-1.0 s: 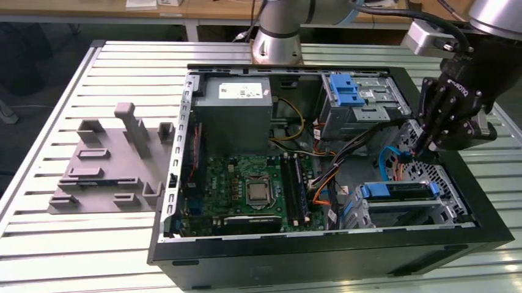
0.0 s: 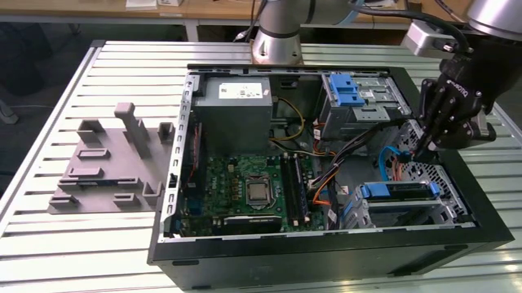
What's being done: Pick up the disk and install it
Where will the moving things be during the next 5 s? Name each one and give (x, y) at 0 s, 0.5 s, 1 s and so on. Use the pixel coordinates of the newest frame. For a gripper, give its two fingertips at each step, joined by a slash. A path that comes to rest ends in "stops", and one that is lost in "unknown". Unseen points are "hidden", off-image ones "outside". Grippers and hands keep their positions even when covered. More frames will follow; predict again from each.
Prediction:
gripper: (423, 153)/(425, 156) (422, 154)/(425, 157) (421, 155)/(423, 158) (420, 155)/(422, 158) (421, 159)/(423, 162) (422, 162)/(424, 165) (423, 165)/(425, 168) (423, 167)/(425, 171) (420, 169)/(422, 172) (422, 173)/(424, 177) (422, 176)/(424, 179)

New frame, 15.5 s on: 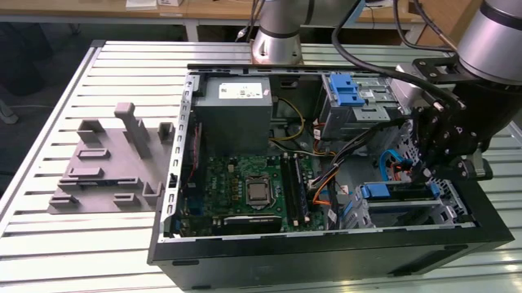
gripper: (420, 177)/(421, 178) (421, 177)/(421, 177) (422, 175)/(422, 176) (424, 173)/(425, 173) (426, 171)/(426, 172) (426, 170)/(426, 170) (425, 168)/(426, 169) (423, 167)/(423, 168) (420, 166)/(420, 167) (417, 165)/(418, 165) (415, 163)/(415, 163)

